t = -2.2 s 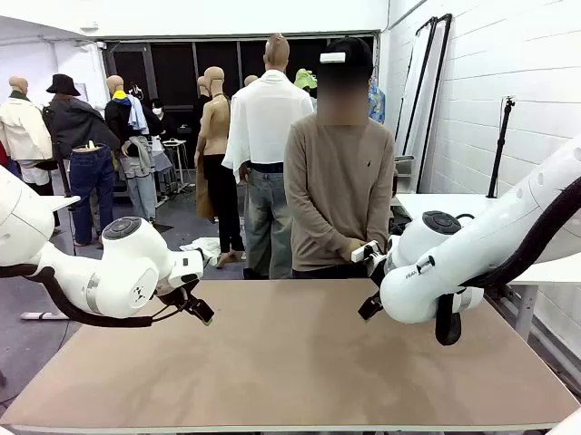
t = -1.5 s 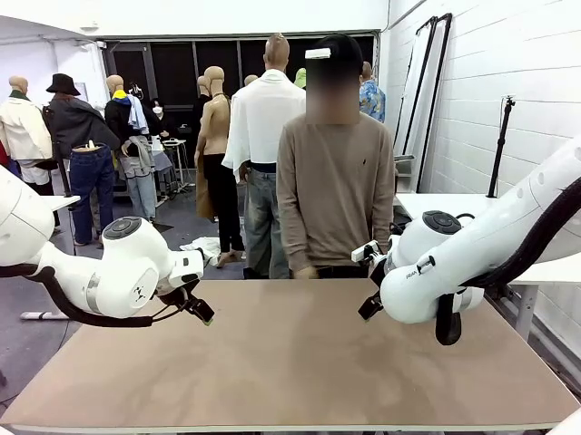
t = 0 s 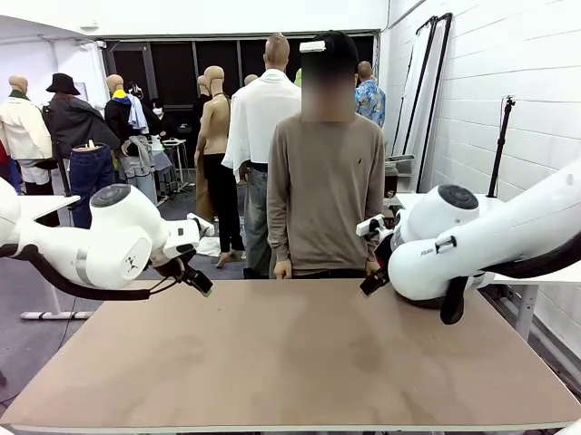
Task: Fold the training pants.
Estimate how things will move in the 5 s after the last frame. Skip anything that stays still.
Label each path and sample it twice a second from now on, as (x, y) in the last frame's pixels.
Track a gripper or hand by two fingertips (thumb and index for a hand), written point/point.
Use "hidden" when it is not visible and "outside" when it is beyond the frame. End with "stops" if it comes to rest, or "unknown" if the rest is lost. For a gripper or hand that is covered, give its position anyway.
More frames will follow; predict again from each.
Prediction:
gray training pants: hidden (427, 271) (427, 271) (427, 271) (427, 271) (429, 255) (432, 236) (434, 217) (373, 166) (296, 107) (251, 131)
hand on the left: (289, 278)/(281, 283) (291, 278)/(283, 283) (293, 277)/(285, 282) (300, 275)/(293, 278) (378, 212)/(375, 218) (406, 177)/(405, 183) (418, 152)/(418, 159) (430, 126)/(430, 134) outside outside outside
hand on the right: (367, 274)/(371, 280) (367, 274)/(373, 280) (368, 275)/(374, 280) (369, 275)/(375, 280) (369, 275)/(375, 280) (373, 272)/(379, 277) (378, 267)/(384, 272) (382, 262)/(389, 268) (379, 210)/(383, 219) (374, 147)/(374, 158) (362, 139)/(358, 149)
robot's left gripper: (205, 291)/(181, 277) (202, 264)/(177, 249) (204, 247)/(184, 231) (198, 235)/(179, 222) (195, 231)/(176, 218) stops
robot's right gripper: (389, 280)/(365, 294) (393, 252)/(369, 266) (391, 234)/(372, 248) (389, 232)/(371, 246) (387, 223)/(369, 236) stops

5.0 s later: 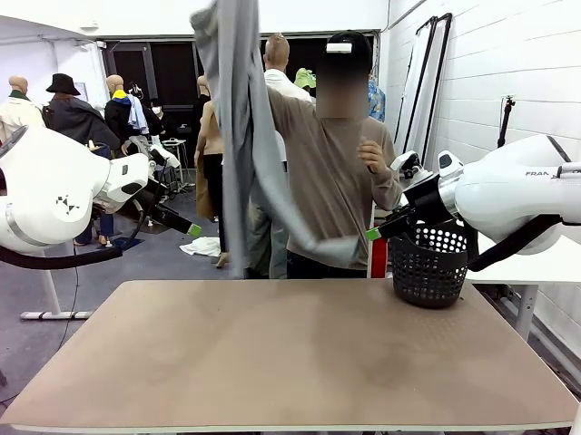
gray training pants: (251, 131) (309, 219) (311, 247) (309, 252) (305, 243) (301, 233) (304, 226) (309, 221) stops
hand on the left: outside (318, 133)/(320, 139) (289, 194)/(288, 201) (274, 201)/(271, 209) (267, 173)/(264, 182) (261, 144)/(257, 155) (260, 134)/(255, 144) (260, 128)/(254, 136) (289, 139)/(276, 153) (299, 144)/(290, 152) (305, 137)/(301, 143)
hand on the right: (362, 139)/(358, 149) (319, 137)/(314, 134) (330, 176)/(325, 181) (337, 182)/(333, 189) (343, 164)/(338, 171) (348, 147)/(343, 154) (350, 136)/(343, 145) (350, 128)/(342, 139) (328, 135)/(322, 138) (322, 137)/(316, 140) (329, 135)/(321, 138)

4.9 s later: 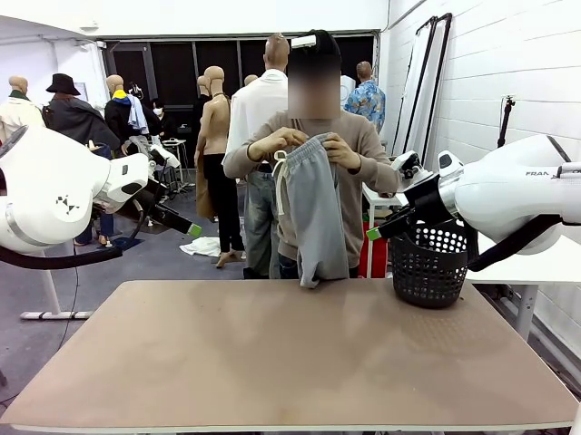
gray training pants: (312, 222) (310, 220) (307, 217) (309, 217) (311, 217) (305, 222) (297, 228) (289, 228) (290, 216) (291, 203) (289, 197)
hand on the left: (307, 139)/(302, 145) (298, 130)/(294, 133) (289, 122)/(285, 121) (281, 123)/(280, 125) (274, 124)/(274, 129) (282, 134)/(282, 142) (295, 146)/(292, 157) (297, 148)/(293, 160) (303, 125)/(297, 138) (306, 101)/(299, 115) (304, 85)/(298, 100)
hand on the right: (328, 136)/(320, 139) (335, 129)/(325, 137) (343, 122)/(330, 135) (338, 122)/(325, 135) (333, 122)/(321, 136) (326, 131)/(313, 144) (318, 141)/(305, 153) (329, 149)/(331, 146) (343, 201)/(351, 202) (354, 240)/(358, 248) (367, 249)/(370, 257)

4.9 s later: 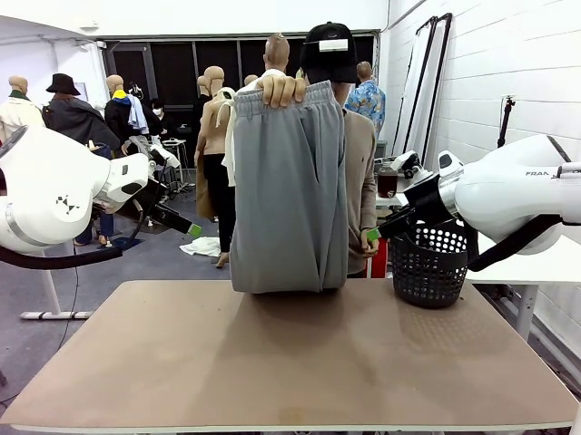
gray training pants: (289, 197) (291, 198) (294, 229) (296, 241) (296, 242) stops
hand on the left: (303, 86)/(298, 101) (305, 82)/(300, 96) (310, 131)/(303, 146) (312, 153)/(306, 166) (310, 155)/(304, 169) (310, 155)/(304, 169) (312, 156)/(306, 170) (313, 156)/(307, 170) (314, 157)/(308, 171) stops
hand on the right: (364, 247)/(366, 255) (380, 257)/(386, 265) (380, 260)/(386, 266) (380, 265)/(386, 270) (379, 269)/(385, 273) (378, 271)/(385, 275) (378, 272)/(384, 276) stops
robot's left gripper: (196, 230)/(176, 218) (196, 230)/(176, 218) (196, 230)/(176, 218) (196, 230)/(176, 218) (196, 230)/(176, 218) (202, 229)/(184, 216) (207, 226)/(194, 212) (210, 225)/(197, 210) (210, 222)/(197, 208) (216, 218)/(205, 206) (224, 219)/(215, 204)
robot's right gripper: (386, 223)/(369, 236) (386, 223)/(369, 236) (386, 223)/(369, 236) (386, 223)/(369, 236) (386, 223)/(369, 236) (378, 217)/(365, 231) (368, 207)/(359, 223) (368, 205)/(358, 222) (366, 206)/(357, 222) (359, 203)/(352, 218) (353, 197)/(347, 210)

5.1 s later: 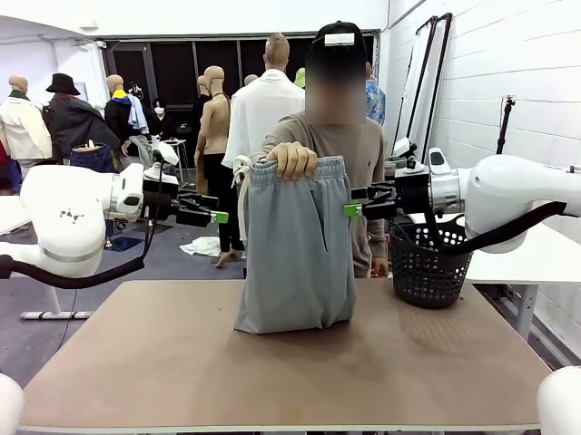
hand on the left: (316, 161)/(310, 176) (318, 160)/(310, 174) (318, 161)/(312, 175) (320, 161)/(312, 176) (320, 162)/(313, 176) (320, 162)/(313, 177) (320, 162)/(313, 177) (325, 159)/(313, 175) (330, 155)/(313, 173) stops
robot's left gripper: (225, 218)/(216, 203) (232, 214)/(224, 200) (237, 214)/(230, 200) (246, 214)/(240, 200) (254, 214)/(250, 200) (260, 215)/(256, 201) (266, 209)/(262, 196) (268, 209)/(264, 196) (271, 207)/(268, 192) (274, 203)/(272, 192) (275, 198)/(274, 194)
robot's right gripper: (352, 196)/(346, 209) (349, 192)/(343, 206) (346, 192)/(340, 206) (342, 192)/(337, 206) (339, 193)/(335, 207) (334, 195)/(330, 209) (333, 194)/(330, 208) (334, 189)/(331, 201) (332, 189)/(329, 201) (329, 190)/(326, 200) (324, 195)/(323, 198)

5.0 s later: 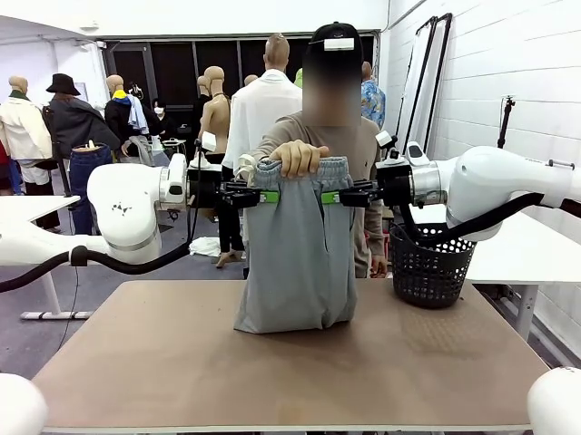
hand on the left: (329, 151)/(313, 172) (322, 155)/(313, 173) (316, 160)/(312, 173) (310, 159)/(304, 153) (284, 196)/(275, 186) (254, 257)/(247, 265) (257, 266)/(250, 274) outside (255, 271)/(249, 279) (255, 274)/(249, 282) outside
hand on the right: (374, 271)/(380, 276) (374, 271)/(381, 276) (375, 270)/(381, 275) (378, 269)/(384, 274) (379, 269)/(385, 274) (369, 271)/(377, 277) (356, 270)/(366, 279) outside outside outside outside

